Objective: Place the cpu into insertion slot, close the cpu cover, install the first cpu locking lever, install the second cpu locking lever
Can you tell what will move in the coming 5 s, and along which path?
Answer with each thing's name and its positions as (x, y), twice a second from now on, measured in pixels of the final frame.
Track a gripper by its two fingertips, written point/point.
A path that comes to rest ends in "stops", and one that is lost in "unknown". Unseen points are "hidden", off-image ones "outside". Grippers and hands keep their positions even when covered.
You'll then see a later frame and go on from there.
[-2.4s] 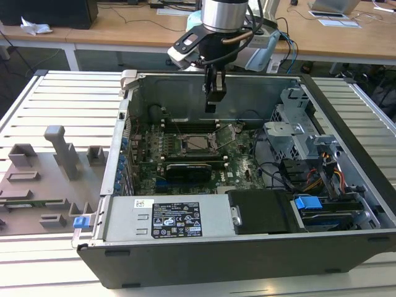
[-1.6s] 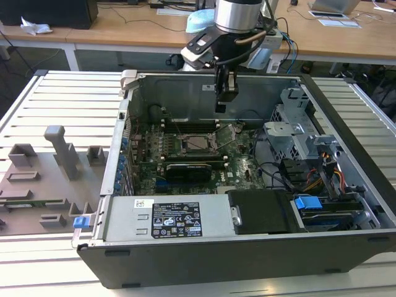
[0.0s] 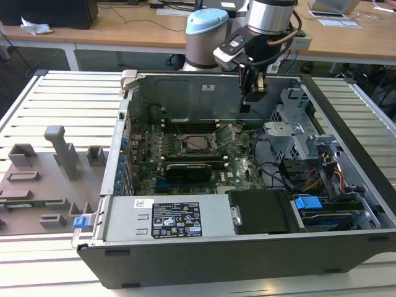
gripper: (243, 112)/(243, 112) (249, 112)/(249, 112) (256, 113)/(256, 113) (254, 116)/(254, 115) (253, 118)/(253, 118) (253, 121)/(253, 121) (252, 123)/(252, 123) (251, 125)/(251, 125) (251, 126)/(251, 126) (250, 128)/(250, 128) (250, 130)/(250, 130)

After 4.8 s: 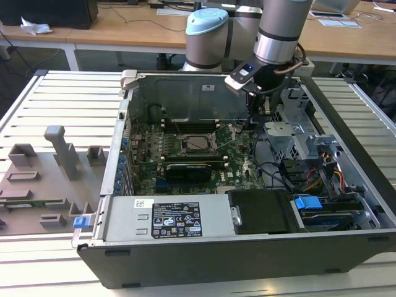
gripper: (250, 129)/(250, 129) (250, 131)/(250, 131) (248, 132)/(248, 132) (245, 133)/(245, 133) (241, 133)/(241, 133) (237, 133)/(237, 133) (235, 133)/(235, 133) (232, 133)/(232, 133) stops

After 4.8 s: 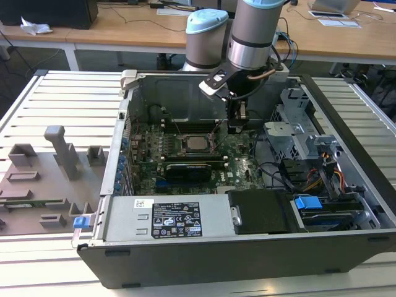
gripper: (230, 133)/(230, 133) (229, 133)/(229, 133) (229, 134)/(229, 133) (229, 134)/(229, 134) (229, 134)/(229, 134) (228, 134)/(228, 134) (227, 134)/(227, 134) (226, 135)/(226, 134) (224, 135)/(224, 134) stops

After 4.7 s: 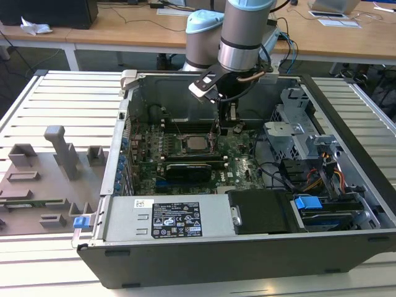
metal cpu socket cover: (213, 132) (213, 132) (212, 132) (207, 135) (196, 142) stops
gripper: (222, 135)/(222, 135) (221, 135)/(221, 135) (219, 135)/(219, 135) (218, 135)/(218, 135) (216, 135)/(216, 135) (215, 135)/(215, 135) (213, 135)/(213, 135) (212, 135)/(212, 135) (211, 135)/(211, 135) (210, 136)/(210, 136) (207, 137)/(207, 137)

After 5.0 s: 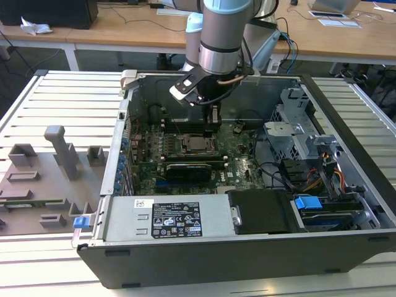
gripper: (207, 137)/(207, 137) (200, 138)/(200, 138) (196, 138)/(196, 138) (194, 139)/(194, 139) (192, 139)/(192, 139) (190, 139)/(190, 139) (188, 140)/(188, 140) (186, 141)/(186, 141) stops

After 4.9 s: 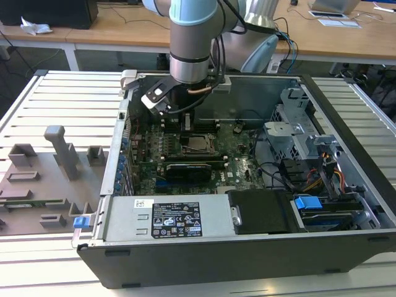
gripper: (184, 143)/(184, 143) (188, 143)/(188, 143) (192, 143)/(192, 142) (195, 142)/(194, 142) (195, 139)/(195, 139) (195, 136)/(195, 136) (195, 134)/(195, 134) (195, 132)/(195, 132) (196, 130)/(196, 130) (196, 128)/(196, 128) (196, 126)/(196, 126)

